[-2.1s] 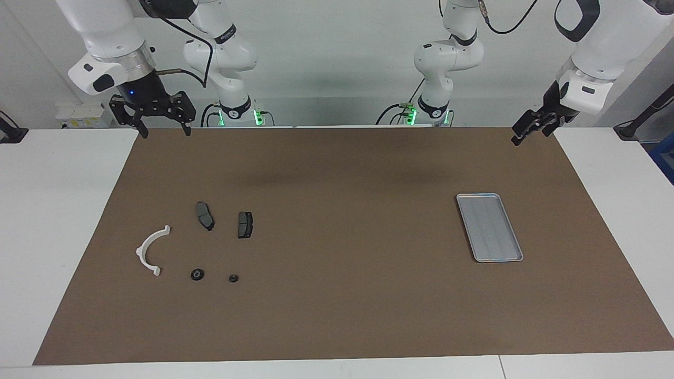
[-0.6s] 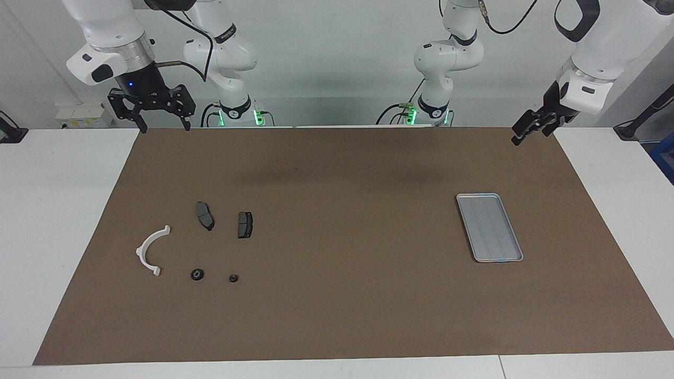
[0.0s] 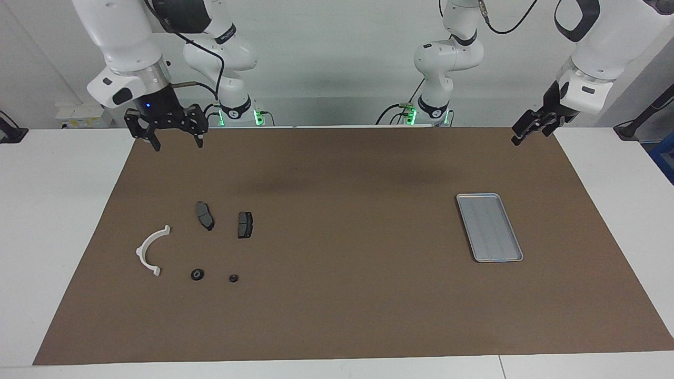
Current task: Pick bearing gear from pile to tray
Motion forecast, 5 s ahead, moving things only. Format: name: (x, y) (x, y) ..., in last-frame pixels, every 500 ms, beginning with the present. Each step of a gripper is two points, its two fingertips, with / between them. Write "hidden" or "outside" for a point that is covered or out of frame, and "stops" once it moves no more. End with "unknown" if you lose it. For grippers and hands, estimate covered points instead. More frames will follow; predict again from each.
small black bearing gear: (234, 278) (234, 278) (234, 278) (234, 278) (234, 278) (234, 278) (233, 278) (230, 279) (228, 273) (244, 234) (308, 166)
robot's right gripper: (170, 163)/(208, 160) (196, 223)/(230, 220) (212, 247)/(244, 244) (213, 268)/(244, 265) (214, 274)/(245, 272) (218, 278)/(241, 277) (223, 279)/(237, 279) (225, 279)/(234, 279) (223, 272)/(231, 272) (230, 214)/(240, 214) (316, 159)/(325, 162)

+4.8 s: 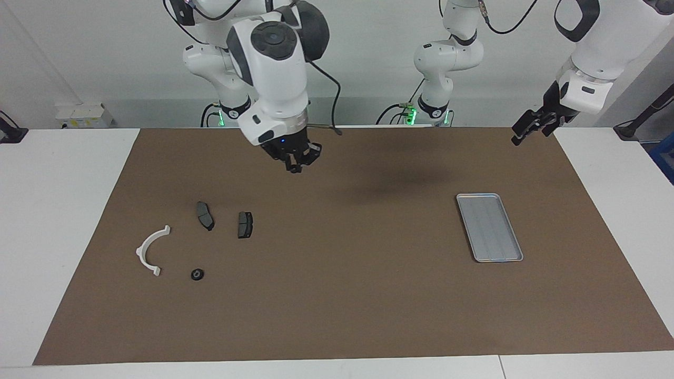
small black bearing gear: (295, 169) (340, 159) (374, 182) (381, 197) (376, 211) stops
robot's left gripper: (518, 142)/(546, 133) (518, 142)/(546, 133) (518, 142)/(546, 133) (518, 142)/(546, 133) (518, 142)/(546, 133) (518, 142)/(546, 133) (515, 142)/(543, 133) (493, 150)/(521, 141) (433, 178)/(460, 169) (401, 200)/(423, 187) (370, 221)/(392, 208)
robot's right gripper: (291, 168)/(300, 169) (361, 157)/(369, 159) (374, 183)/(381, 186) (378, 207)/(384, 210) (373, 210)/(381, 214) (352, 198)/(376, 211) (279, 195)/(313, 200) (195, 223)/(231, 218) (169, 247)/(204, 241) (171, 270)/(204, 264) (176, 270)/(208, 266)

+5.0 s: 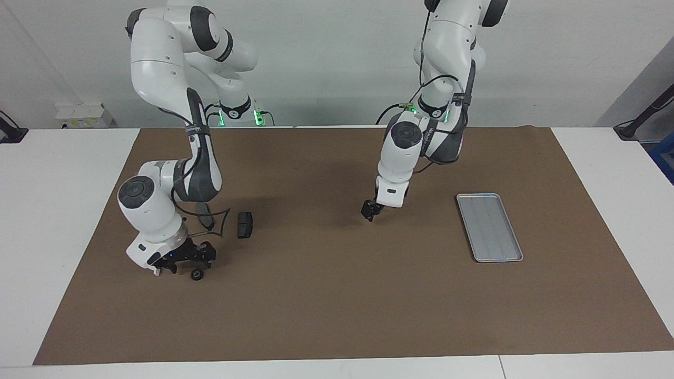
small black bearing gear: (376, 211) (376, 211) (376, 211) (374, 211) (396, 205) (455, 199) (480, 201) stops
larger black bearing gear: (197, 274) (197, 274) (197, 274) (197, 274) (196, 275) (195, 274) (191, 261) (196, 230) (296, 166) (354, 173) (370, 195)
robot's left gripper: (371, 220)/(392, 207) (370, 222)/(388, 211) (366, 220)/(384, 210) (371, 218)/(381, 212) (383, 216)/(389, 213) (466, 199)/(472, 198) (479, 204)/(486, 203) (480, 205)/(487, 205) (478, 205)/(485, 205) (476, 207)/(484, 206) (488, 189)/(515, 186)
robot's right gripper: (176, 271)/(208, 266) (180, 269)/(211, 265) (180, 272)/(212, 268) (182, 274)/(209, 271) (190, 274)/(202, 273) (190, 274)/(202, 273) (184, 259)/(197, 257) (210, 196)/(224, 194) (301, 155)/(314, 158) (353, 169)/(363, 173) (366, 194)/(376, 198)

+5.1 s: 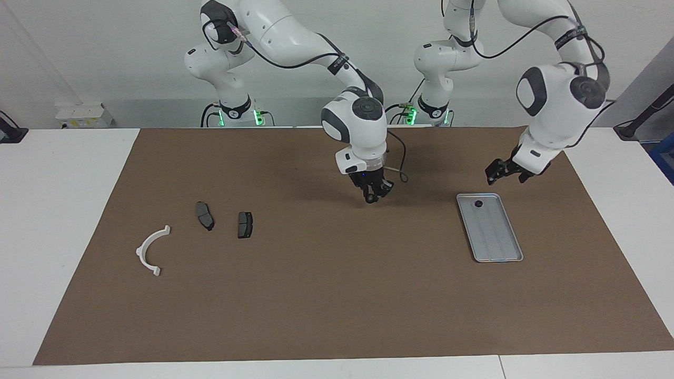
larger black bearing gear: (372, 198) (370, 212) (370, 212) (370, 212) (370, 212) (370, 212) (370, 212) (369, 212) (381, 209) (439, 205) (489, 218)
robot's left gripper: (492, 182)/(521, 179) (508, 158)/(539, 155) (507, 164)/(537, 160) (510, 164)/(541, 160) (438, 193)/(465, 182) (365, 214)/(387, 202) (362, 219)/(383, 207) (363, 219)/(379, 210) (369, 216)/(377, 212) (445, 209)/(454, 205) (492, 225)/(501, 222)
robot's right gripper: (367, 196)/(377, 200) (367, 209)/(376, 213) (357, 208)/(377, 217) (313, 206)/(342, 216) (231, 221)/(266, 222) (173, 208)/(210, 204) (160, 151)/(200, 148) (144, 142)/(184, 140) (149, 145)/(188, 143) stops

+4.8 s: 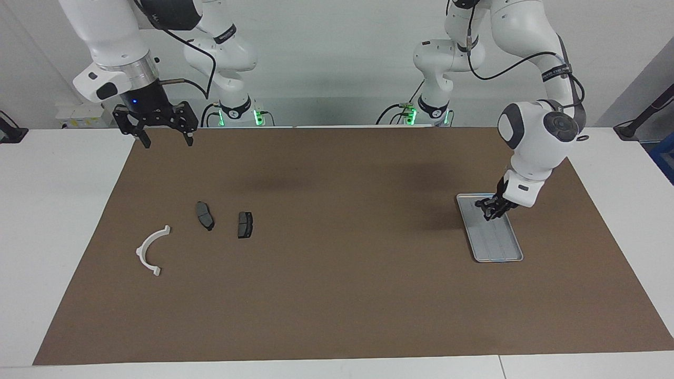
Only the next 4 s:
larger black bearing gear: (489, 214) (489, 227) stops
robot's left gripper: (489, 219)/(498, 216) (488, 233)/(497, 230) (486, 233)/(496, 230) (501, 209)/(527, 201) (516, 179)/(545, 170) (520, 154)/(549, 146) (523, 152)/(553, 145) stops

